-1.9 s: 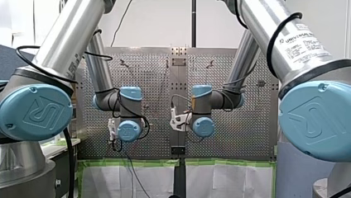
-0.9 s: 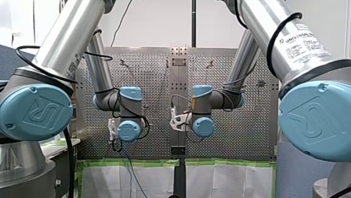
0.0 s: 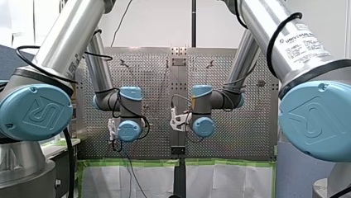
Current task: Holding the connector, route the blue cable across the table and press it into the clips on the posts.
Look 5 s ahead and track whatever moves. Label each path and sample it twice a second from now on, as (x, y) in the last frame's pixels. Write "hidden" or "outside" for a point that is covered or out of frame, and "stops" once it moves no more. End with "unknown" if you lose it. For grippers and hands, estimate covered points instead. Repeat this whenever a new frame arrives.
blue cable with connector: (129, 164) (129, 164) (129, 164) (129, 164) (129, 164) (129, 164) (129, 164) (128, 164) (126, 160) (120, 155) (115, 149)
robot's left gripper: (143, 120) (143, 120) (143, 120) (143, 120) (143, 119) (143, 119) (143, 118) (142, 122) (136, 110) (125, 99) (123, 87)
robot's right gripper: (188, 118) (188, 118) (188, 118) (188, 118) (186, 121) (186, 128) (186, 128) (186, 128) (180, 115) (170, 89) (160, 87)

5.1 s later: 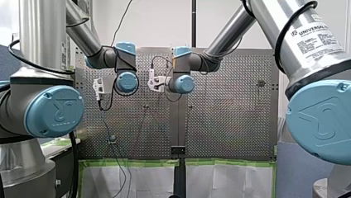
blue cable with connector: (115, 148) (113, 146) (112, 144) (114, 143) (112, 142) (113, 142) (110, 143) (108, 144) (108, 145) (109, 145) (113, 143)
robot's left gripper: (122, 84) (116, 67) (117, 63) (116, 63) (117, 63) (114, 61) (110, 64) (112, 63) (111, 69) stops
robot's right gripper: (159, 86) (155, 78) (152, 70) (151, 71) (148, 66) (147, 59) (147, 65) (148, 63) (154, 63) stops

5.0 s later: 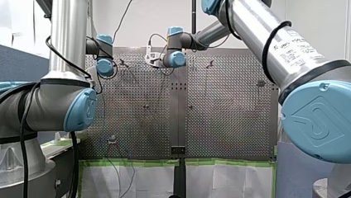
blue cable with connector: (113, 143) (114, 142) (117, 140) (117, 137) (117, 136) (118, 135) (118, 135) (117, 134) (116, 135) (115, 136) (114, 138)
robot's left gripper: (110, 70) (111, 72) (112, 67) (119, 59) (127, 57) (131, 62) (132, 61) (132, 62) (130, 66) (129, 76) (131, 86)
robot's right gripper: (153, 64) (152, 64) (154, 64) (154, 65) (155, 65) (155, 65) (156, 65) (155, 65) (155, 66) (157, 75) (157, 84)

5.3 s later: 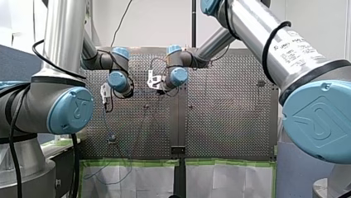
blue cable with connector: (114, 138) (115, 138) (113, 136) (114, 132) (116, 127) (118, 122) (120, 118) (122, 116) (123, 114) stops
robot's left gripper: (131, 92) (132, 101) (132, 106) (133, 110) (134, 109) (133, 105) (132, 102) (132, 107) (135, 110) (138, 104) (143, 98)
robot's right gripper: (159, 92) (160, 104) (162, 104) (163, 105) (167, 106) (172, 105) (173, 104) (174, 105) (177, 105) stops

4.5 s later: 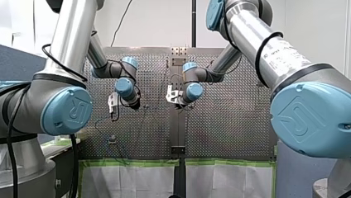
blue cable with connector: (124, 113) (125, 113) (125, 113) (126, 113) (126, 113) (126, 113) (126, 113) (126, 113) (127, 111) (128, 107) (130, 104)
robot's left gripper: (138, 104) (143, 98) (156, 95) (160, 100) (159, 106) (161, 110) (163, 109) (162, 109) (161, 101) (160, 90) (158, 78)
robot's right gripper: (178, 105) (179, 106) (180, 105) (181, 105) (181, 105) (181, 105) (181, 105) (180, 105) (181, 97) (183, 83) (186, 67)

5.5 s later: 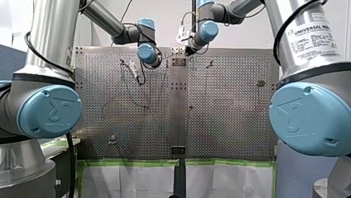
robot's left gripper: (157, 61) (159, 65) (157, 63) (157, 65) (156, 72) (156, 74) (158, 70) (156, 67) (158, 60) (166, 45) (179, 47)
robot's right gripper: (188, 51) (188, 57) (186, 62) (189, 60) (195, 64) (196, 64) (196, 64) (196, 61) stops

